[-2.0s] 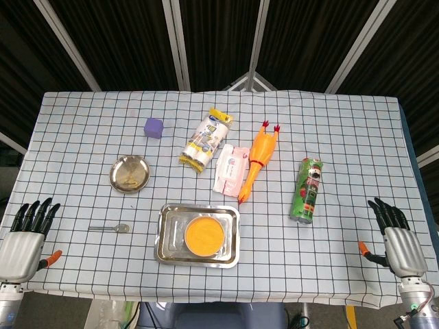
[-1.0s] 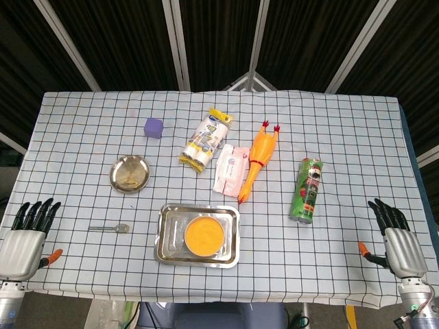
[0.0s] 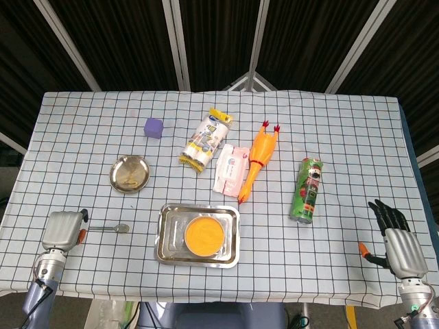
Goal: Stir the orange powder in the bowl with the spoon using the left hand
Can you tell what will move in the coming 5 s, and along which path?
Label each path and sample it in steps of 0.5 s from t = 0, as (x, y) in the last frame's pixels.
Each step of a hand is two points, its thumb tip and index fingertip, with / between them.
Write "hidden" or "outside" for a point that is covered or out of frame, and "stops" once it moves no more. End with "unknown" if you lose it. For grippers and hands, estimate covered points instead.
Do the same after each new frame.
small metal spoon: (110, 228) (110, 228) (110, 228) (112, 227) (116, 224) (144, 217) (183, 226) (196, 229) stops
left robot hand: (84, 230)/(86, 221) (97, 231)/(98, 224) (102, 230)/(102, 225) (104, 229)/(104, 224) (108, 224)/(108, 220) (134, 215)/(135, 211) (174, 223)/(175, 219) (187, 225)/(189, 220) (180, 221)/(183, 216) (183, 222)/(186, 218) (186, 224)/(189, 219)

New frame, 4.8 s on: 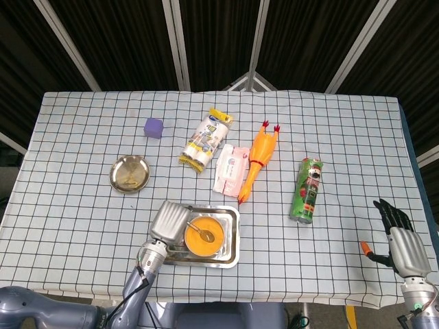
small metal spoon: (197, 229) (198, 229) (199, 230) (198, 228) (191, 228) (189, 234) (193, 235) (197, 231) (200, 228) (197, 233) (187, 239)
left robot hand: (185, 223)/(188, 219) (187, 224)/(190, 220) (188, 225)/(191, 220) (186, 222)/(189, 218) (181, 222)/(184, 218) (182, 229)/(185, 225) (187, 229)/(190, 226) (190, 225)/(194, 222) (192, 223)/(196, 219) (189, 229)/(192, 225) (178, 234)/(182, 230)

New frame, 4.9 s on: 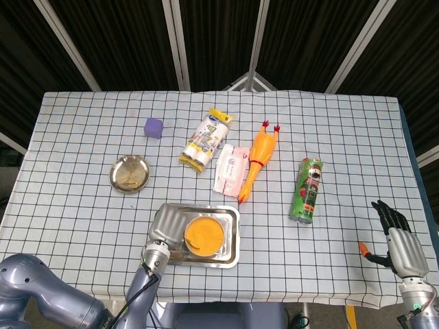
small metal spoon: (186, 240) (192, 235) (196, 228) (197, 224) (197, 223) (199, 223) (198, 229) (198, 228) (198, 220) (200, 223) (198, 230)
left robot hand: (177, 235)/(180, 231) (184, 231)/(188, 227) (188, 225)/(192, 221) (187, 221)/(191, 216) (188, 219)/(192, 215) (190, 220)/(194, 216) (189, 226)/(192, 221) (189, 224)/(192, 220) (190, 217)/(193, 213) (192, 220)/(195, 216) (190, 227)/(193, 223)

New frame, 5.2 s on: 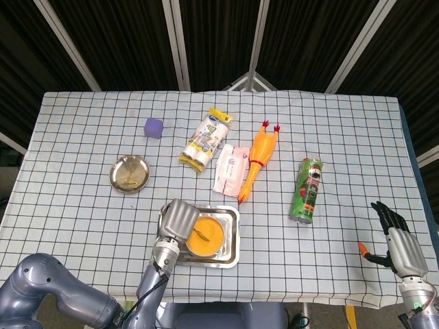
small metal spoon: (196, 232) (193, 234) (193, 236) (194, 229) (198, 224) (200, 228) (199, 231) (200, 225) (193, 225) (189, 225) (165, 201)
left robot hand: (188, 228)/(191, 223) (185, 230)/(188, 226) (185, 232)/(189, 228) (188, 225)/(191, 221) (192, 220)/(195, 216) (193, 223)/(196, 219) (192, 227)/(196, 223) (193, 221)/(196, 217) (185, 221)/(189, 217) (182, 221)/(186, 217) (156, 198)/(158, 194)

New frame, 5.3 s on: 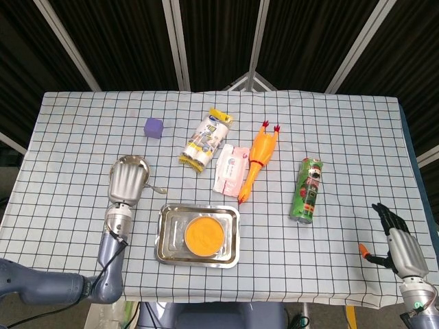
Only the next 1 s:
small metal spoon: (150, 186) (123, 175) (121, 174)
left robot hand: (140, 185)/(142, 181) (112, 173)/(115, 169) (110, 175)/(111, 171)

